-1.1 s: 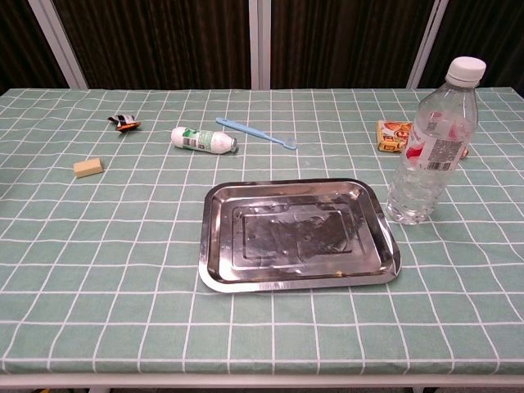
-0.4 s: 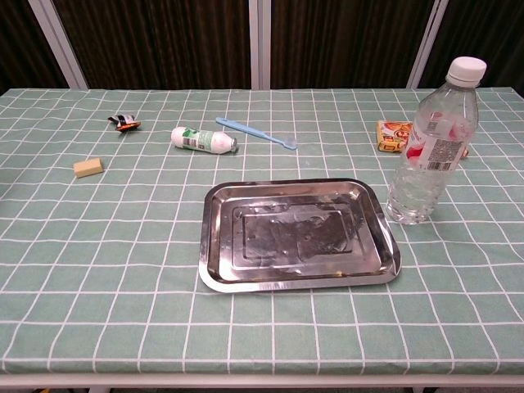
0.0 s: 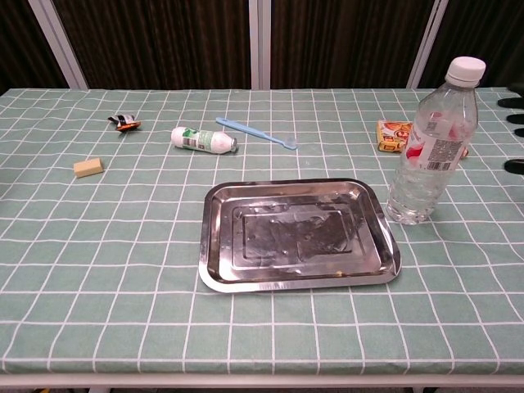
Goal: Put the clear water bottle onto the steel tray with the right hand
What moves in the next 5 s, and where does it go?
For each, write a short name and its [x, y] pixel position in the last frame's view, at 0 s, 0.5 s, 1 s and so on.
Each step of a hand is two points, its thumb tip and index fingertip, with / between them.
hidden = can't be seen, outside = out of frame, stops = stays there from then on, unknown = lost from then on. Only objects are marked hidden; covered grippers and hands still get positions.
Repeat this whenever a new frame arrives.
clear water bottle: [434, 147] [425, 146] [429, 123] [461, 47] [478, 71] [455, 87] [375, 80] [384, 80] [344, 121] [328, 162] [336, 176]
right robot hand: [505, 166]/[508, 87] [396, 173]/[394, 100] [390, 137]/[396, 118] [417, 56]/[423, 40] [432, 82]/[438, 65] [409, 97]/[416, 81] [329, 90]/[337, 74] [337, 92]/[344, 76] [301, 137]/[309, 119] [289, 180]/[293, 158] [325, 201]/[307, 147]

